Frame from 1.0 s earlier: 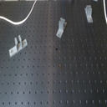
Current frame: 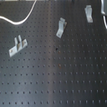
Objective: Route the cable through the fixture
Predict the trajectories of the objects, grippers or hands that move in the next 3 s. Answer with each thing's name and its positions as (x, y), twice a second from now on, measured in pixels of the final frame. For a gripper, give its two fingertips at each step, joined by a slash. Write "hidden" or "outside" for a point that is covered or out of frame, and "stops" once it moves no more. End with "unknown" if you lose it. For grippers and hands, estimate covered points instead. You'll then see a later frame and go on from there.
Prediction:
white cable: (29, 14) (30, 12) (31, 11) (39, 8) (51, 5) (64, 2) (71, 1)
robot gripper: (103, 14)/(105, 15) (98, 10)/(101, 10) (94, 5)/(96, 5) (87, 4)/(90, 3) (79, 4)/(82, 2) (71, 4)/(74, 2) (66, 5)/(69, 2)

